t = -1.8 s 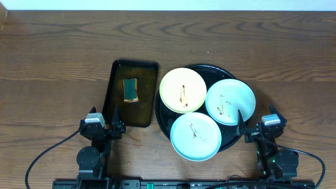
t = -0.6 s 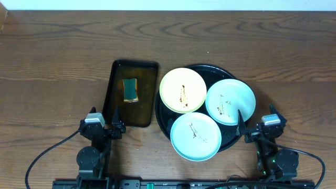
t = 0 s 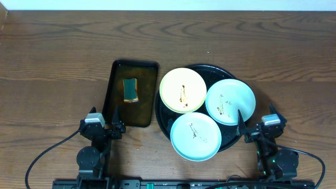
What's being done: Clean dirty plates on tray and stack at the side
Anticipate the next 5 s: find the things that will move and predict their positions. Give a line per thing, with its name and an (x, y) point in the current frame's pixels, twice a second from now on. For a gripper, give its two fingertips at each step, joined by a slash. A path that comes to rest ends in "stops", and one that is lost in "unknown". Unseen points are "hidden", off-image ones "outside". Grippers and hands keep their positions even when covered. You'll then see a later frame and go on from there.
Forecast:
robot's left gripper: (96, 109)/(116, 107) (96, 112)/(117, 109) (95, 109)/(116, 105) (101, 108)/(122, 104) (104, 81)/(125, 79) (116, 82)/(137, 80) (122, 90)/(137, 89) (128, 91)/(135, 90) (132, 91)/(133, 91) (130, 90)/(131, 90) (128, 88)/(129, 88)
robot's right gripper: (239, 110)/(268, 105) (240, 110)/(268, 107) (241, 105)/(269, 106) (236, 99)/(263, 99) (235, 99)/(261, 98) (235, 99)/(261, 98) (235, 99)/(261, 98) (234, 99)/(260, 98) (236, 100)/(263, 99) (247, 93)/(265, 94) (250, 97)/(263, 100)

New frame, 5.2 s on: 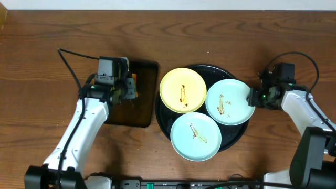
green and orange sponge: (130, 86) (128, 80) (127, 74) (132, 89) (170, 82) (212, 96) (218, 98) (214, 95) (197, 91) (171, 86) (145, 81)
robot's left gripper: (128, 87)/(129, 87) (125, 77)/(126, 77) (123, 72)/(124, 72) (130, 93)/(131, 93) (167, 81)/(168, 81) (214, 94)/(215, 94) (232, 110)/(233, 111) (217, 98)/(218, 98) (213, 90)/(214, 90) (173, 78)/(174, 78) (134, 75)/(135, 75)
robot's right gripper: (248, 99)/(259, 101) (250, 100)/(250, 100) (250, 100)/(250, 100) (249, 103)/(249, 103) (249, 104)/(249, 104) (249, 104)/(249, 104) (249, 104)/(249, 104) (249, 105)/(249, 105) (249, 105)/(249, 105) (247, 104)/(249, 105) (249, 102)/(249, 102)

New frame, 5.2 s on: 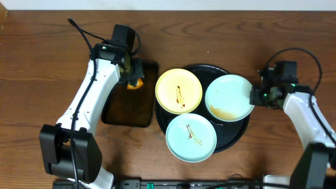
green and orange sponge: (135, 79) (135, 81) (135, 81) (135, 81) (135, 81) (135, 81) (135, 81) (135, 81) (142, 82) (152, 84) (163, 86)
pale green plate: (230, 98) (238, 90) (235, 87) (240, 81) (242, 79) (268, 81) (288, 91) (282, 88) stops
yellow plate: (179, 91) (179, 91) (179, 91) (179, 91) (179, 91) (179, 91) (179, 91) (179, 91) (179, 91) (180, 91) (188, 92)
robot's left gripper: (131, 77)/(132, 77) (131, 79)/(132, 79) (131, 79)/(132, 79) (131, 79)/(132, 79) (131, 79)/(132, 79) (131, 79)/(132, 79) (131, 79)/(132, 79) (131, 79)/(132, 79) (133, 80)/(134, 79) (151, 81)/(152, 81) (161, 84)/(162, 84)
robot's right gripper: (255, 96)/(255, 96) (262, 87)/(262, 87) (252, 81)/(252, 81) (259, 78)/(259, 78) (262, 76)/(262, 76) (293, 85)/(293, 85) (316, 104)/(316, 104) (295, 87)/(299, 91) (231, 81)/(240, 81) (202, 89)/(210, 89) (207, 90)/(207, 90)

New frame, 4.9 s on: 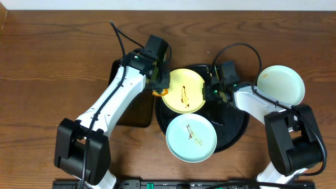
green and orange sponge: (161, 86) (169, 85) (194, 98) (204, 102) (201, 98) (182, 89) (158, 84) (142, 81) stops
yellow plate: (184, 91) (199, 94) (202, 95) (203, 96) (203, 96) (202, 96) (205, 90) (211, 84) (213, 79) (222, 75) (261, 74)
light blue plate: (191, 138) (196, 141) stops
robot's left gripper: (159, 84)/(160, 84) (168, 82)/(169, 82) (201, 98)/(201, 98) (208, 103)/(209, 103) (199, 97)/(200, 97) (181, 87)/(181, 87) (144, 78)/(145, 78) (138, 79)/(139, 79) stops
robot's right gripper: (205, 90)/(205, 90) (221, 94)/(221, 94) (224, 97)/(224, 97) (225, 97)/(225, 97) (225, 97)/(225, 97) (225, 97)/(225, 97) (224, 94)/(224, 94) (240, 74)/(240, 74) (230, 71)/(230, 71) (240, 65)/(240, 65) (299, 81)/(299, 81)

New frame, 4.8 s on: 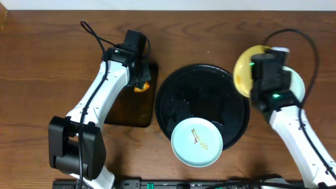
green and orange sponge: (142, 81) (142, 81) (142, 82) (142, 83) (145, 84) (149, 84) (187, 98) (202, 116) (204, 121) (202, 116) (194, 105)
yellow plate: (255, 71) (275, 80) (285, 85) (282, 86) stops
light blue plate: (197, 142) (197, 142) (197, 142) (196, 139) (195, 124) (194, 110) (196, 113) stops
robot's left gripper: (138, 80)/(139, 79) (138, 80)/(139, 79) (137, 80)/(138, 80) (137, 81)/(138, 81) (137, 81)/(138, 81) (145, 82)/(146, 82) (185, 96)/(186, 96) (201, 115)/(202, 115) (205, 121)/(206, 122) (204, 120)/(204, 120) (187, 103)/(188, 103)
robot's right gripper: (281, 73)/(281, 73) (316, 91)/(316, 91) (283, 85)/(291, 90) (231, 120)/(240, 123) (217, 139)/(222, 140) (216, 113)/(216, 113) stops

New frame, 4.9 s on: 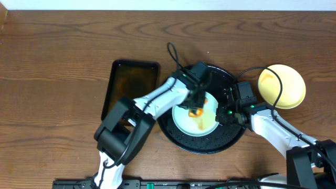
green and orange sponge: (197, 107) (179, 96) (153, 84) (136, 79) (130, 81) (129, 82) (135, 82) (138, 85) (139, 88) (141, 91) (133, 92)
light blue plate: (196, 113) (196, 110) (201, 99) (215, 88) (223, 75) (228, 69) (248, 75) (261, 79) (272, 82) (282, 86) (282, 86)
robot's left gripper: (193, 105)/(194, 105) (178, 98)/(179, 98) (144, 82)/(145, 82) (136, 79)/(137, 78) (127, 83)/(128, 82) (128, 82)/(128, 82) (130, 83)/(131, 83) (133, 85)/(134, 85) (132, 92)/(133, 92) (139, 92)/(139, 92) (131, 92)/(132, 92)
robot's right gripper: (219, 115)/(219, 115) (219, 113)/(219, 113) (222, 101)/(222, 101) (241, 81)/(241, 81) (243, 65)/(243, 65) (241, 61)/(241, 61) (274, 74)/(274, 74) (305, 90)/(305, 90) (306, 92)/(312, 99) (279, 96)/(288, 105) (277, 97)/(286, 104)

